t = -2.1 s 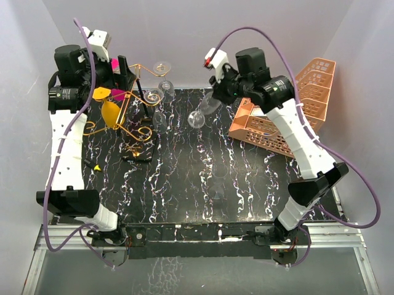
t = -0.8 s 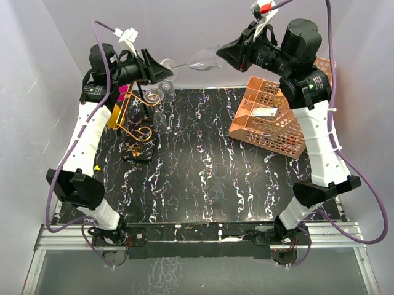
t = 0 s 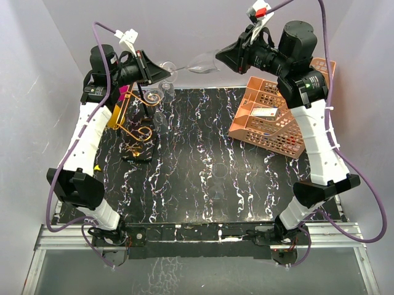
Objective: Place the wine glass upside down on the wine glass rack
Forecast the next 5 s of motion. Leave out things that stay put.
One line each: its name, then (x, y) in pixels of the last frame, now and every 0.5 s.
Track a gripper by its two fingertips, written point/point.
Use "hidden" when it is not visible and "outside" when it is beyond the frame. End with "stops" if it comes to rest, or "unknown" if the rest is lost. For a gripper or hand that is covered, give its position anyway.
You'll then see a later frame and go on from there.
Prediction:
clear smooth wine glass: (197, 65) (183, 62) (130, 58) (74, 94) (68, 122) (88, 134) (104, 135) (109, 137) (113, 138) stops
robot's left gripper: (170, 73)/(171, 73) (156, 71)/(157, 71) (94, 57)/(96, 57) (16, 78)/(19, 78) (22, 103)/(24, 104) (55, 111)/(57, 112) (82, 105)/(83, 106) (91, 104)/(91, 105) (92, 105)/(93, 106) (93, 106)/(93, 108) (90, 107)/(91, 109)
robot's right gripper: (216, 54)/(218, 52) (213, 61)/(222, 52) (221, 63)/(236, 50) (217, 83)/(230, 68) (216, 96)/(228, 81) (216, 101)/(227, 85) (215, 103)/(226, 88) (216, 103)/(227, 88) (216, 105)/(227, 90) stops

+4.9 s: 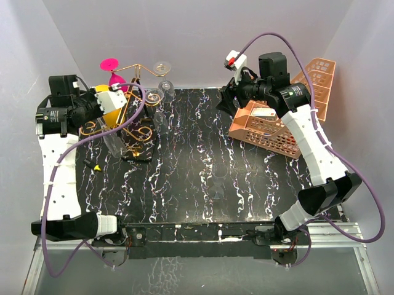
clear smooth wine glass: (111, 140) (108, 143) (105, 146) (101, 149) (97, 150) (97, 150) (98, 149) (100, 150) (104, 153) (107, 154) (107, 151)
robot's left gripper: (90, 107)/(91, 108) (87, 111)/(88, 112) (83, 114)/(84, 115) (79, 115)/(80, 117) (75, 118)/(76, 120) (75, 117)/(76, 119) (79, 117)/(79, 119) (80, 118)/(81, 120) (85, 120)/(86, 121) (88, 123)/(89, 125) (89, 124)/(91, 127)

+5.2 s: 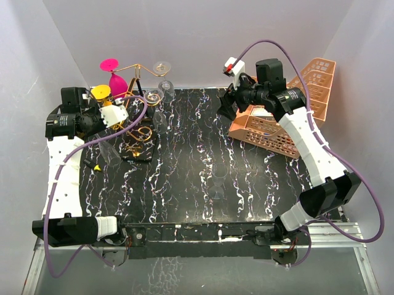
clear smooth wine glass: (107, 149) (99, 146) (102, 146) (99, 145) stops
clear ribbed flute glass: (219, 179) (219, 179) (219, 179) (219, 179) (219, 179) (219, 179) (219, 179) (219, 179) (219, 178) (220, 114) (216, 96)
robot's left gripper: (90, 124)/(91, 128) (90, 124)/(92, 130) (88, 121)/(92, 129) (89, 110)/(98, 123) (80, 84)/(103, 102) (83, 76)/(110, 89) (88, 75)/(114, 88) (90, 75)/(116, 88) (92, 75)/(118, 87) (115, 74)/(136, 83) (143, 75)/(159, 80)
robot's right gripper: (217, 111)/(229, 96) (217, 112)/(229, 96) (217, 112)/(229, 96) (218, 113)/(229, 96) (221, 142)/(225, 122) (221, 168)/(222, 151) (219, 167)/(221, 155) (219, 167)/(220, 162) (220, 164)/(221, 163) (227, 105)/(228, 104) (233, 72)/(234, 71)

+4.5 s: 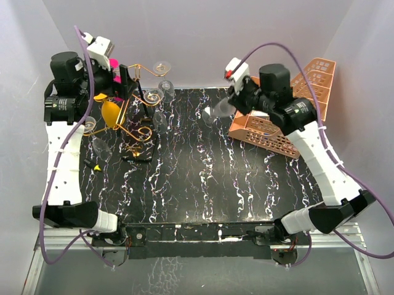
clear ribbed flute glass: (220, 110) (216, 95) (212, 80) (209, 75) (207, 78) (204, 81) (193, 82) (186, 103) (173, 130) (159, 136) (151, 143)
robot's left gripper: (117, 75)/(138, 83) (144, 75)/(160, 79) (165, 81)/(174, 81) (174, 81)/(177, 81) (176, 81)/(177, 81) (174, 83)/(174, 83) (160, 79)/(161, 79) (153, 83)/(154, 84) (149, 101)/(149, 101) (141, 103)/(142, 104) (136, 107)/(137, 108)
robot's right gripper: (228, 102)/(229, 101) (233, 71)/(235, 70) (229, 64)/(230, 63) (227, 65)/(229, 64) (227, 66)/(228, 65) (229, 74)/(237, 67) (242, 74)/(257, 62) (242, 90)/(257, 79) (240, 123)/(251, 110) (233, 145)/(243, 128) (232, 150)/(242, 132)

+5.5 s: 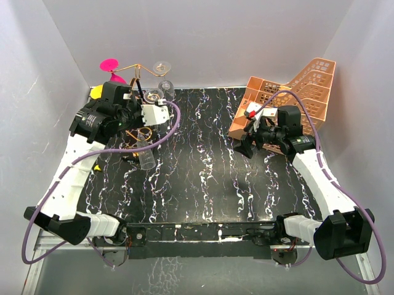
clear ribbed flute glass: (145, 151) (142, 157) (144, 160) (147, 161) (151, 162) (154, 159) (152, 157) (150, 158) (151, 159) (150, 158) (148, 157)
robot's left gripper: (135, 115)/(135, 116) (134, 120)/(134, 121) (134, 124)/(134, 125) (136, 123)/(137, 124) (141, 124)/(141, 125) (146, 121)/(147, 122) (142, 118)/(142, 119) (140, 118)/(140, 119) (139, 120)/(139, 122) (138, 120)/(138, 123) (136, 119)/(138, 126)

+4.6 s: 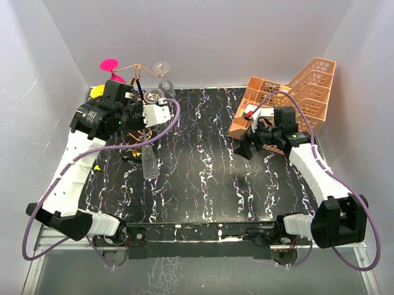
clear ribbed flute glass: (149, 159) (148, 157) (147, 153) (147, 151) (147, 152) (149, 153) (151, 154) (154, 148) (156, 144) (150, 152) (152, 149)
robot's left gripper: (137, 120)/(138, 123) (136, 119)/(138, 126) (133, 115)/(136, 124) (120, 117)/(126, 128) (122, 118)/(128, 130) (124, 121)/(130, 132) (128, 122)/(134, 133) (133, 123)/(139, 135) (136, 121)/(142, 132) (137, 118)/(144, 129) (134, 112)/(143, 124)

